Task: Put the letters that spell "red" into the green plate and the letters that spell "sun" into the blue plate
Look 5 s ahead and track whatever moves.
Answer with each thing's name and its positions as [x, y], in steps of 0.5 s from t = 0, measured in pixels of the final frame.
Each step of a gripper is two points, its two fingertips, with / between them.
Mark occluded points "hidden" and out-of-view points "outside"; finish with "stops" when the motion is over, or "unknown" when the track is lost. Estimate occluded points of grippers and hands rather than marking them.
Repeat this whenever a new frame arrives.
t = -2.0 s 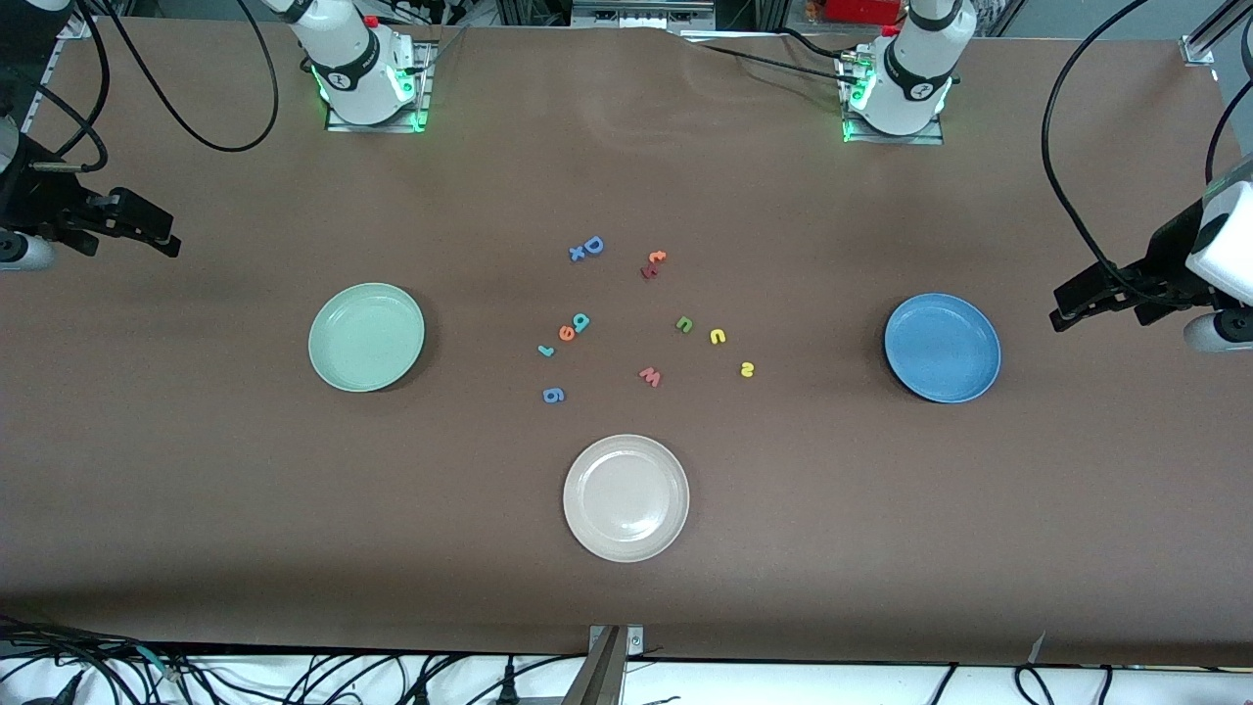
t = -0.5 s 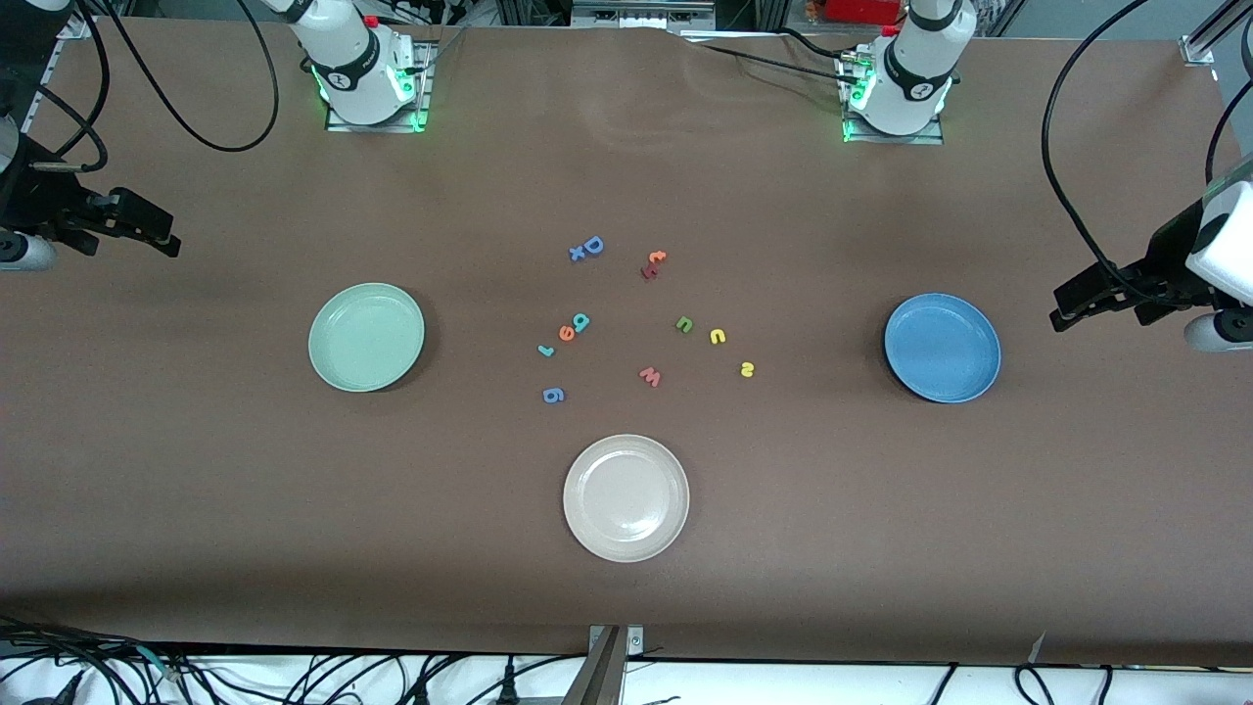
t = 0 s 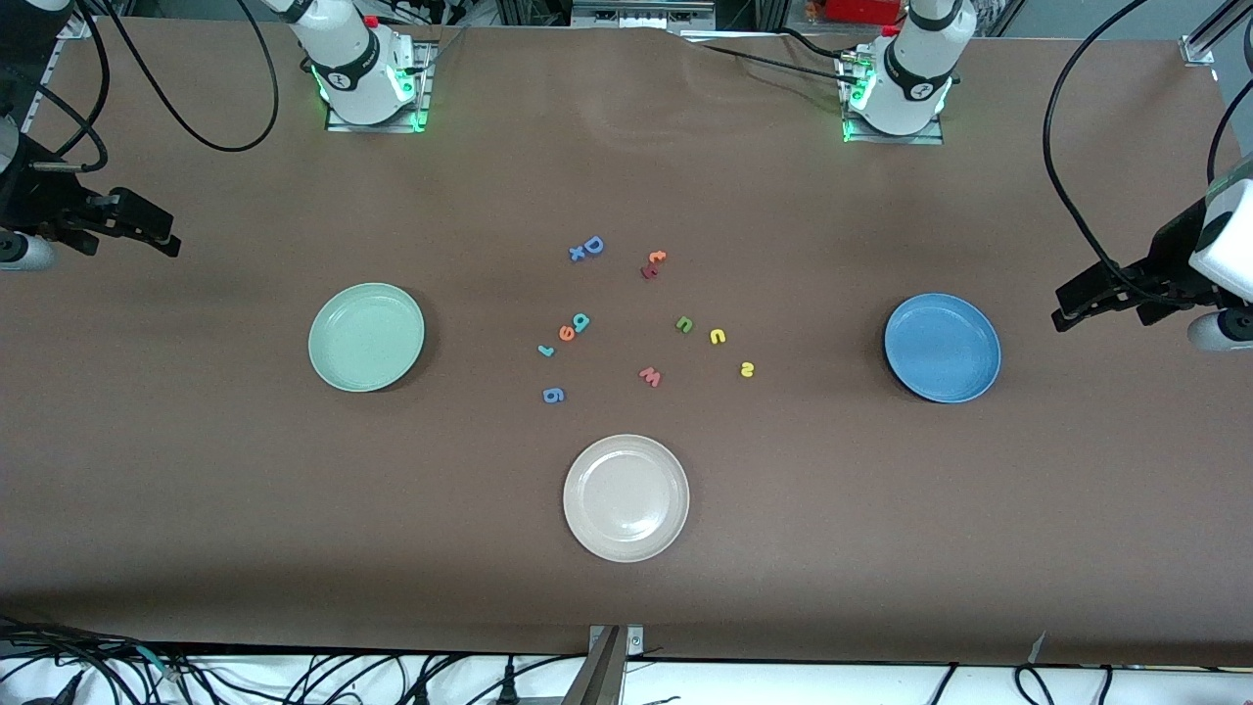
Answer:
robot's left gripper: [1057, 322]/[1135, 317] [1063, 312]/[1142, 307] [1038, 300]/[1118, 299] [1024, 293]/[1103, 294] stops

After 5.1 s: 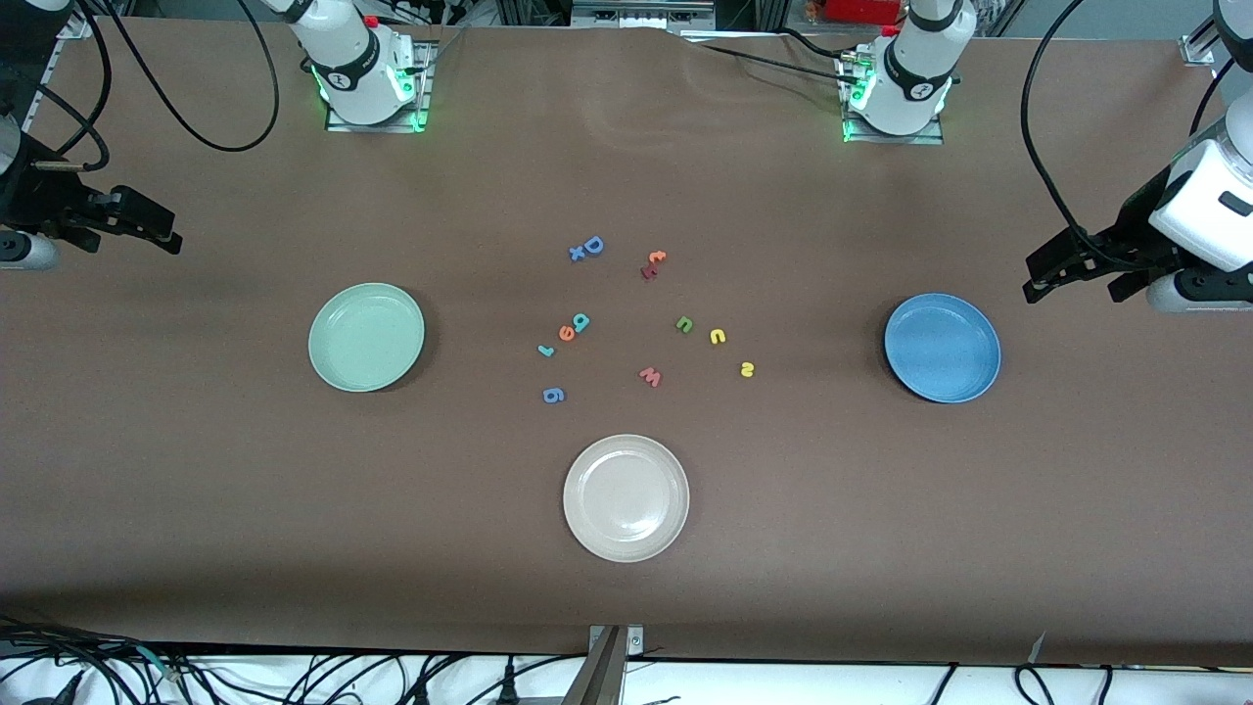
robot's left gripper: [1028, 294]/[1106, 294] [1026, 295]/[1104, 294] [1020, 294]/[1098, 294] [1020, 294]/[1098, 294] [1020, 294]/[1098, 294] [1009, 296]/[1084, 296] [795, 328]/[857, 336] [813, 328]/[877, 335] [805, 331]/[867, 338] [784, 352]/[839, 356] [748, 366]/[800, 370]
robot's right gripper: [101, 246]/[176, 247] [107, 244]/[181, 246] [211, 248]/[281, 254] [366, 275]/[428, 290] [468, 300]/[518, 326] [535, 309]/[576, 338] [556, 316]/[586, 339] [565, 319]/[588, 337] [576, 321]/[592, 334] [571, 328]/[583, 338] [503, 340]/[517, 349]

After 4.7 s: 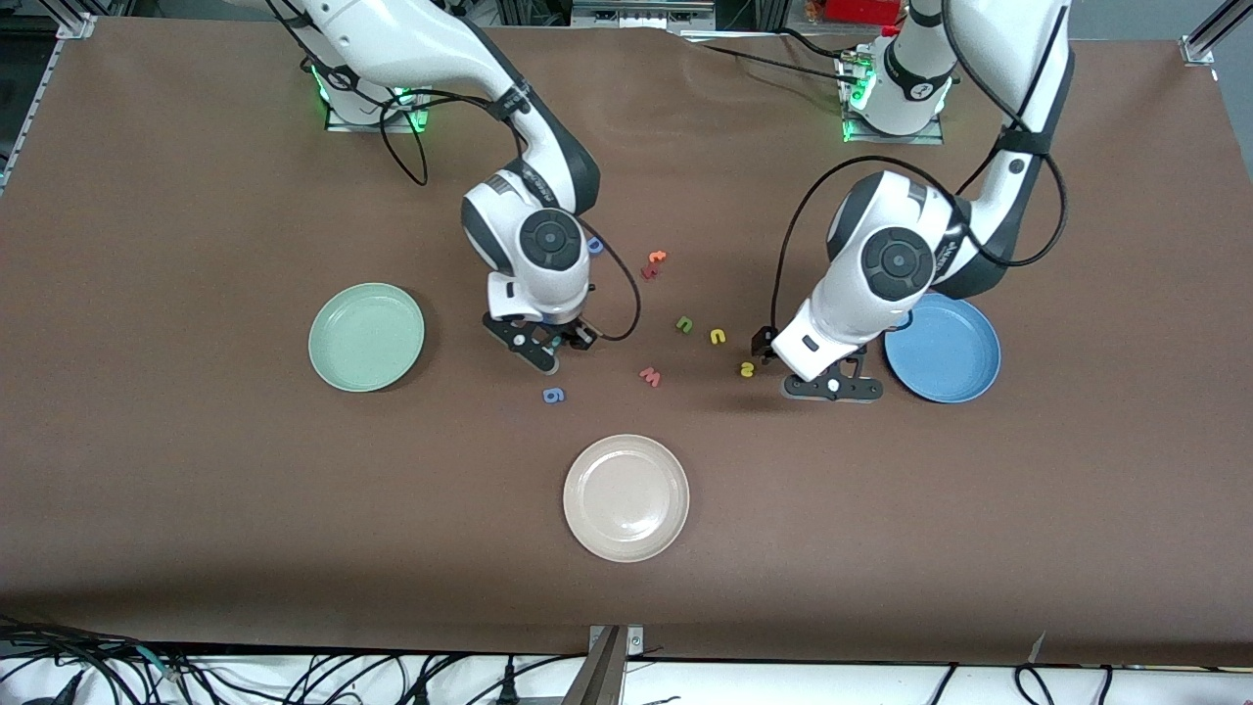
robot's left gripper: [766, 356]/[820, 360] [742, 374]/[793, 377] [733, 372]/[780, 376] [734, 376]/[780, 380] [727, 373]/[771, 377] [730, 373]/[766, 377] [728, 365]/[765, 369] [728, 364]/[766, 369] [729, 366]/[769, 370] [733, 367]/[767, 370] [743, 369]/[760, 371]
robot's right gripper: [552, 331]/[564, 340] [465, 343]/[480, 351] [382, 344]/[398, 351] [378, 328]/[393, 334] [373, 318]/[398, 329] [379, 310]/[425, 332] [463, 313]/[503, 339] [529, 328]/[565, 351] [549, 323]/[577, 340] [556, 328]/[572, 338] [554, 330]/[567, 338]

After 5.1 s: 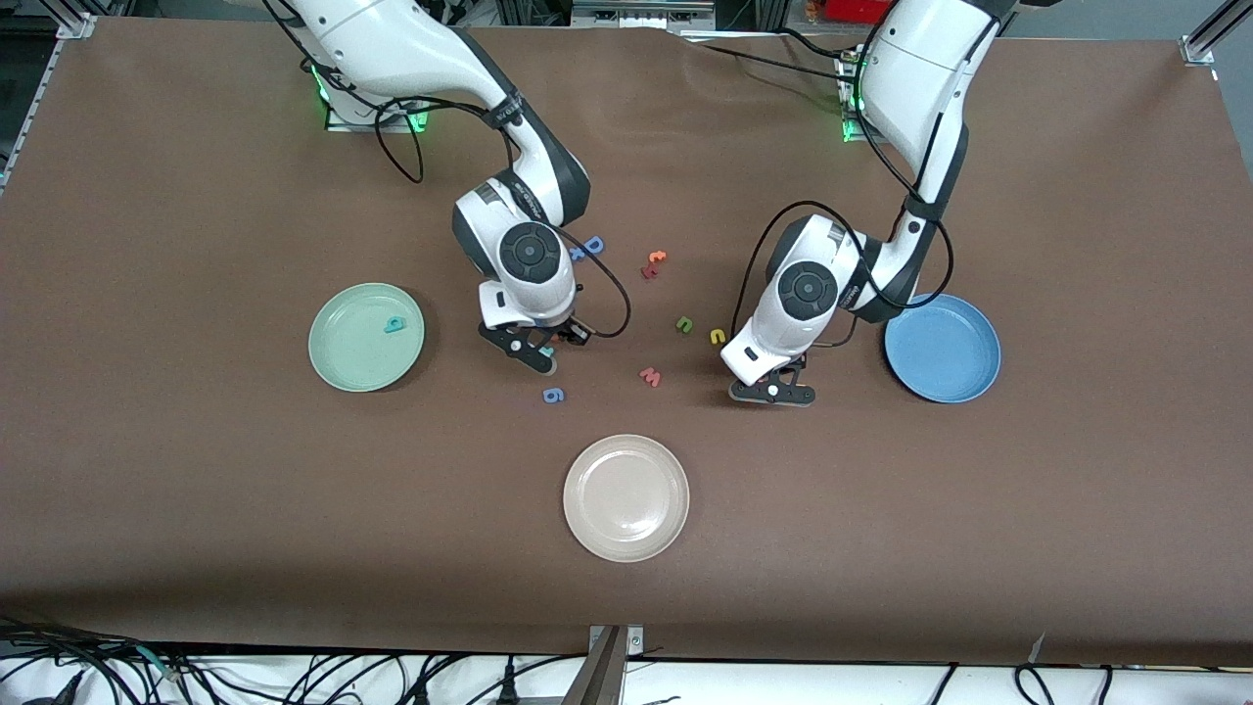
robot's left gripper: [745, 370]/[759, 371] [777, 386]/[790, 388] [845, 376]/[858, 380] [922, 356]/[935, 361] [929, 334]/[941, 339] [920, 341]/[937, 348] [888, 352]/[940, 376] [792, 330]/[842, 353] [745, 332]/[797, 334] [707, 333]/[757, 325] [704, 332]/[752, 324]
robot's right gripper: [548, 328]/[561, 336] [464, 330]/[479, 337] [346, 333]/[363, 337] [332, 324]/[347, 327] [338, 317]/[363, 322] [353, 311]/[404, 321] [432, 319]/[476, 338] [490, 336]/[530, 358] [527, 343]/[556, 359] stops

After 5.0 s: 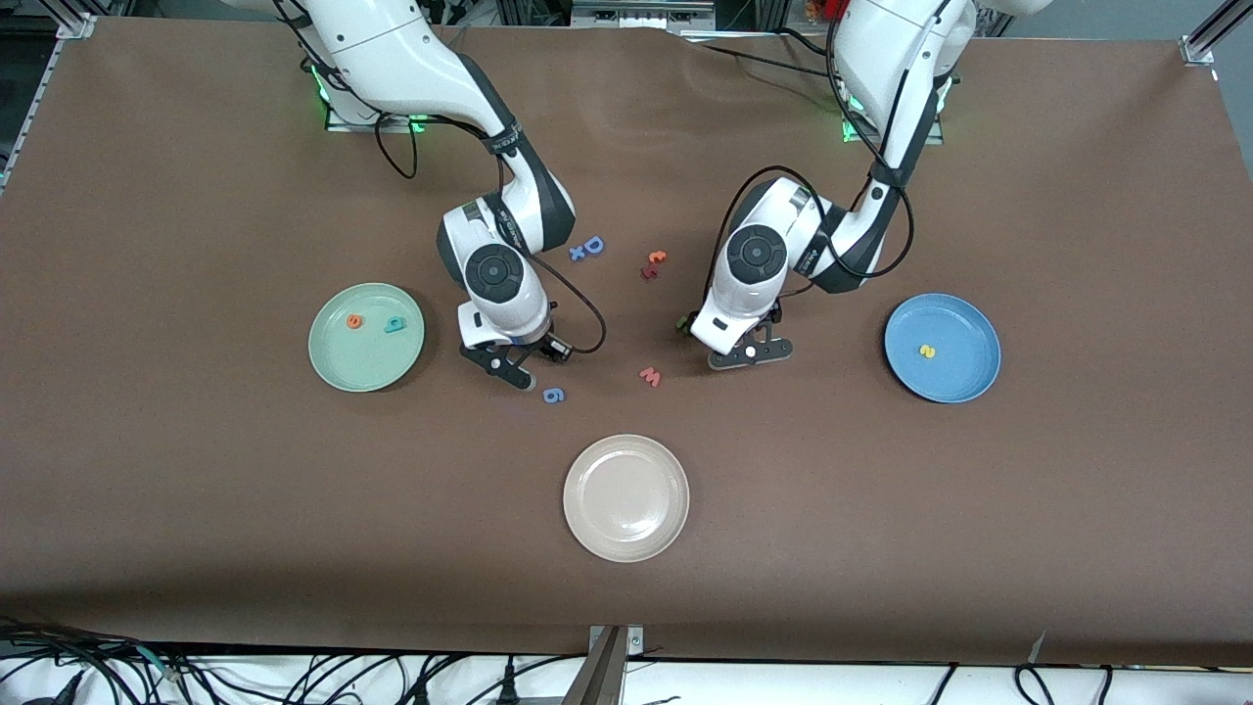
robot's left gripper: [704, 332]/[752, 324] [701, 335]/[748, 325] [702, 338]/[739, 330] [708, 339]/[730, 334] [713, 338]/[727, 335] [754, 349]/[768, 348] [871, 361]/[887, 364] [933, 357]/[948, 362] [917, 350]/[936, 356] [905, 352]/[947, 365] [850, 346]/[900, 361]
robot's right gripper: [529, 343]/[553, 356] [533, 343]/[555, 355] [537, 345]/[553, 354] [528, 352]/[541, 359] [475, 353]/[490, 359] [382, 347]/[398, 353] [344, 340]/[360, 345] [343, 345]/[368, 351] [330, 341]/[382, 352] [297, 325]/[356, 331] [189, 276]/[262, 278]

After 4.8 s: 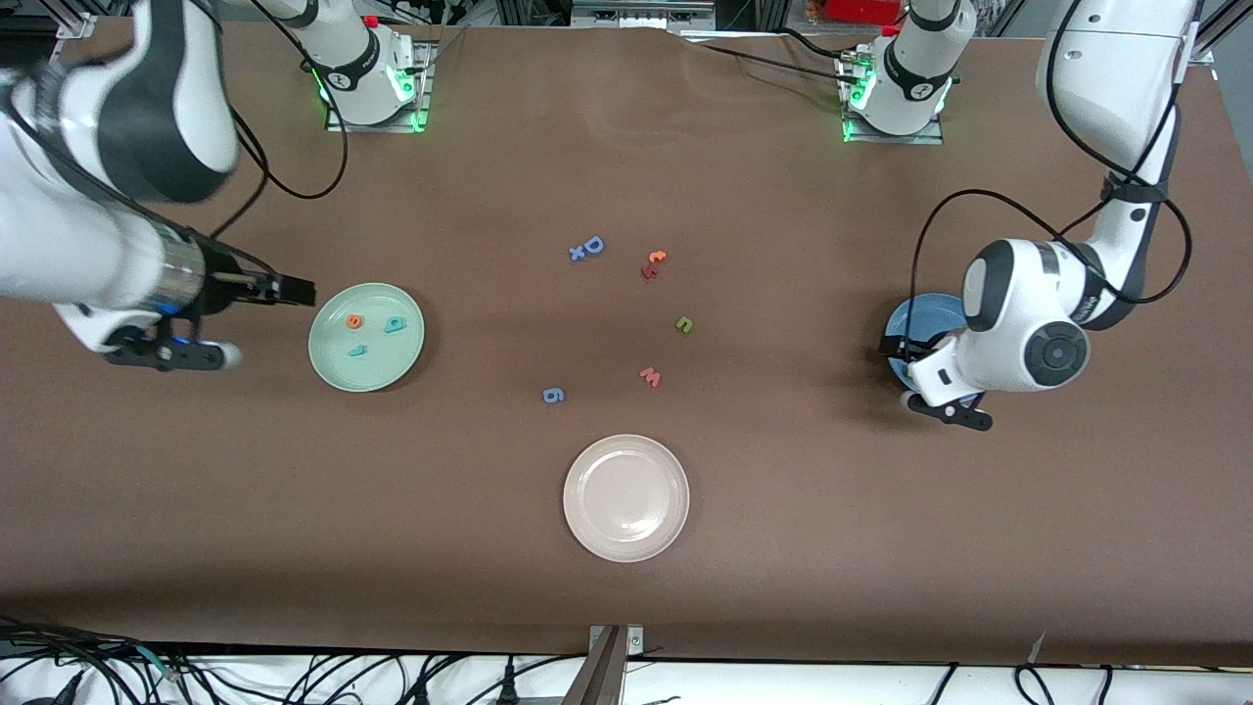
robot's left gripper: [885, 350]/[934, 365] [801, 341]/[852, 354] [728, 321]/[778, 343] [677, 313]/[720, 341] [668, 305]/[708, 332] [666, 305]/[703, 331] [669, 311]/[701, 333] [673, 318]/[689, 329] [709, 352]/[721, 360] [802, 367]/[815, 375] [900, 360]/[913, 368]
robot's right gripper: [243, 293]/[309, 298] [148, 258]/[228, 257] [96, 242]/[171, 246] [93, 236]/[170, 240] [97, 238]/[174, 242] stops

